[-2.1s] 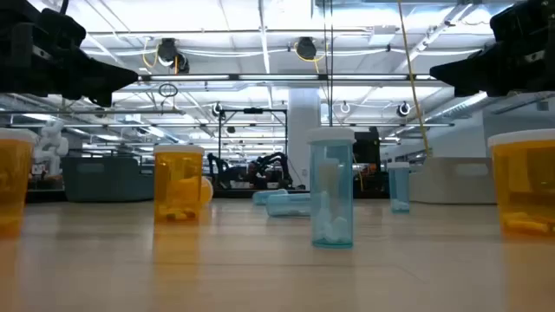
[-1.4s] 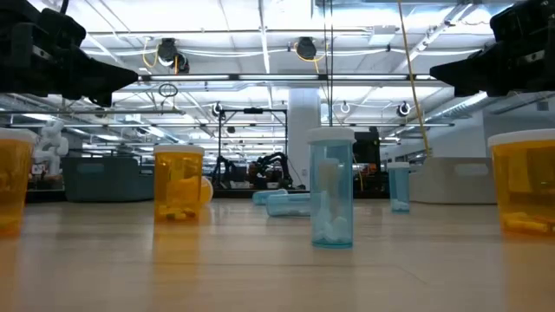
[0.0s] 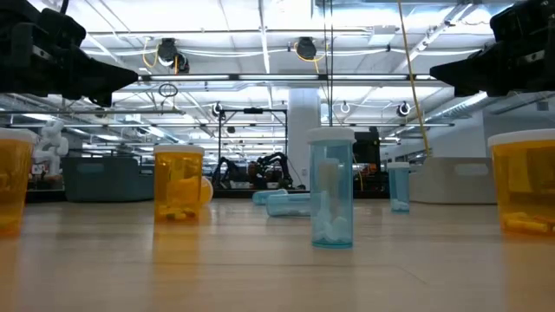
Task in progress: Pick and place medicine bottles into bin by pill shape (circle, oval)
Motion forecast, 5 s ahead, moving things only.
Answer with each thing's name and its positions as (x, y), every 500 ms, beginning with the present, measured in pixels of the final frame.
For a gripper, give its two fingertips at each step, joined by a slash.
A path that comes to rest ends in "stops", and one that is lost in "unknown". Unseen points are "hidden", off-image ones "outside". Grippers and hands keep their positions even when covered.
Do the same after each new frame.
robot's left gripper: (137, 78)/(135, 76) (137, 78)/(135, 77) (137, 78)/(135, 76) (137, 78)/(135, 76) (137, 78)/(135, 76) (137, 78)/(135, 76) (137, 78)/(135, 76) (133, 52)/(131, 49) (146, 21)/(144, 18) (184, 12)/(183, 9) (219, 76)/(218, 71)
robot's right gripper: (434, 78)/(434, 78) (434, 79)/(434, 79) (434, 78)/(434, 78) (434, 78)/(434, 78) (430, 64)/(430, 64) (425, 20)/(425, 20) (408, 5)/(408, 5) (392, 26)/(392, 26) (390, 32)/(390, 32) stops

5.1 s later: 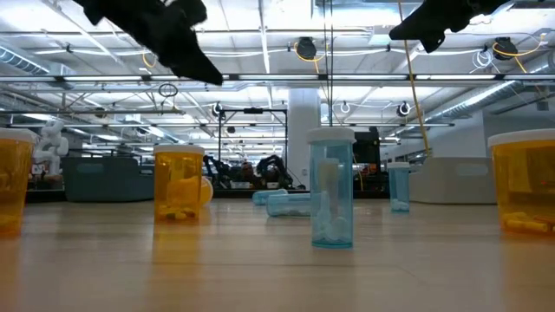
small blue pill bottle: (271, 198) (271, 198) (271, 198) (271, 198) (272, 198) (273, 198) (275, 171) (286, 124) (300, 84) (302, 79) (304, 75)
orange pill bottle with white cap: (191, 192) (191, 192) (191, 192) (189, 192) (182, 192) stops
robot's left gripper: (225, 87)/(225, 83) (246, 142)/(249, 141) (256, 179)/(264, 183) (254, 193)/(265, 199) (254, 194)/(264, 200) (261, 203)/(266, 207) (264, 182)/(269, 186) (280, 115)/(283, 114) (292, 92)/(293, 87) (292, 91)/(293, 86) (295, 83)/(295, 77)
robot's right gripper: (392, 36)/(392, 36) (390, 40)/(390, 40) (390, 40)/(390, 40) (390, 40)/(390, 40) (390, 40)/(390, 40) (390, 39)/(390, 39) (378, 54)/(378, 54) (340, 68)/(340, 73) (321, 61)/(317, 68) (318, 69)/(316, 76) (318, 63)/(314, 72)

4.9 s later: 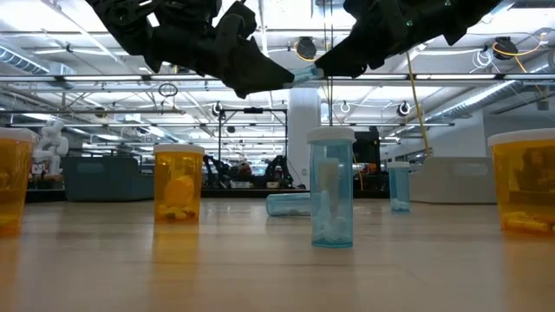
small blue pill bottle: (304, 75) (305, 72) (310, 72) (338, 82) (384, 104) hidden hidden hidden hidden hidden hidden
robot's left gripper: (294, 84)/(295, 79) (296, 79)/(296, 74) (296, 80)/(296, 74) (285, 105)/(291, 95) stops
robot's right gripper: (318, 64)/(314, 73) (317, 63)/(314, 70) (317, 64)/(315, 70) (348, 77)/(349, 82) (398, 107)/(401, 107) (428, 147)/(432, 147) (438, 167)/(442, 165) (437, 172)/(442, 170) (437, 173)/(442, 170) (435, 171)/(441, 167) (420, 136)/(427, 135)

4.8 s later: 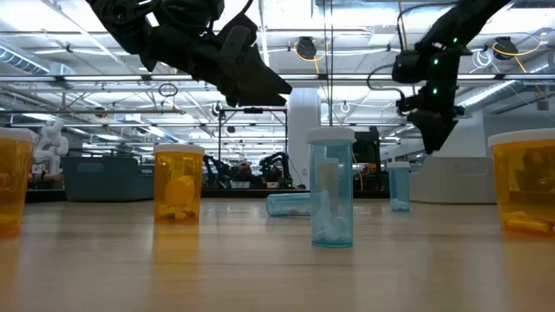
small blue pill bottle: (399, 187) (399, 187) (399, 187) (399, 187) (399, 187) (399, 187) (399, 187) (397, 175) (402, 146) (411, 131) (421, 144)
robot's right gripper: (430, 153)/(437, 150) (410, 110)/(416, 113) (403, 94)/(403, 101) (406, 110)/(402, 118) (398, 142)/(392, 146) (398, 153)/(392, 156) (402, 168)/(398, 171) (399, 165)/(397, 167) (396, 119)/(395, 123) (412, 122)/(414, 123) (426, 134)/(431, 134)

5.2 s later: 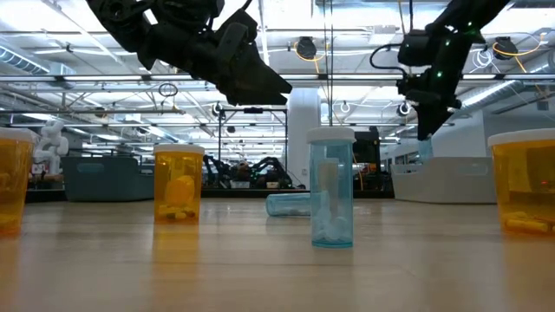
small blue pill bottle: (425, 149) (419, 166) (415, 180) hidden hidden hidden hidden hidden hidden hidden hidden
small blue pill bottle: (293, 205) (293, 205) (293, 205) (293, 205) (293, 205) (293, 205) (293, 205) (293, 205) (293, 205) (295, 204) (299, 189)
orange pill bottle with white cap: (179, 184) (179, 184) (179, 184) (179, 184) (179, 184) (179, 184) (179, 184) (177, 184) (172, 183) (167, 183) (163, 183)
robot's left gripper: (288, 101)/(292, 90) (288, 101)/(292, 90) (288, 101)/(292, 90) (288, 101)/(292, 90) (286, 107)/(290, 96) (280, 108)/(274, 96) (280, 129)/(265, 124) (302, 186)/(288, 194) (290, 198)/(278, 207) (284, 206)/(275, 212) (283, 206)/(277, 210)
robot's right gripper: (421, 140)/(425, 140) (415, 161)/(419, 161) (415, 172)/(419, 171) (415, 172)/(421, 171) (413, 148)/(420, 146) (401, 93)/(406, 98) (390, 51)/(389, 61) (394, 36)/(389, 48) (393, 35)/(388, 47) stops

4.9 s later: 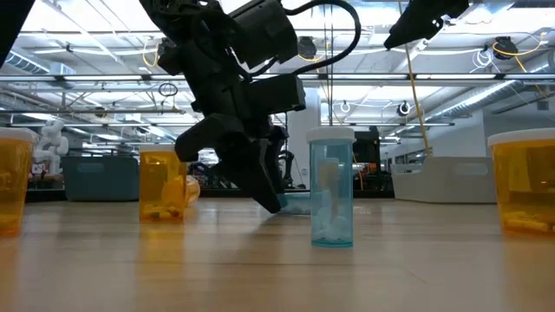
small blue pill bottle: (297, 204) (305, 131) (292, 72) (292, 59) (295, 55) (296, 53) (299, 51) (342, 66) (388, 111) (430, 143) hidden
robot's left gripper: (283, 206)/(277, 210) (290, 149)/(286, 150) (273, 76)/(272, 74) (280, 74)/(279, 71) (280, 72)/(279, 68) (283, 67)/(282, 64) (284, 69)/(282, 63) (262, 77)/(263, 73) (258, 97)/(260, 96) (263, 93)/(265, 91) (263, 93)/(265, 91)
robot's right gripper: (393, 34)/(388, 46) (371, 32)/(368, 43) (333, 13)/(333, 20) (330, 35)/(326, 34) (311, 46)/(309, 43) (310, 44)/(308, 43) (311, 45)/(310, 44) (348, 49)/(348, 51) (389, 107)/(392, 107) (434, 140)/(436, 139) (446, 162)/(449, 160)

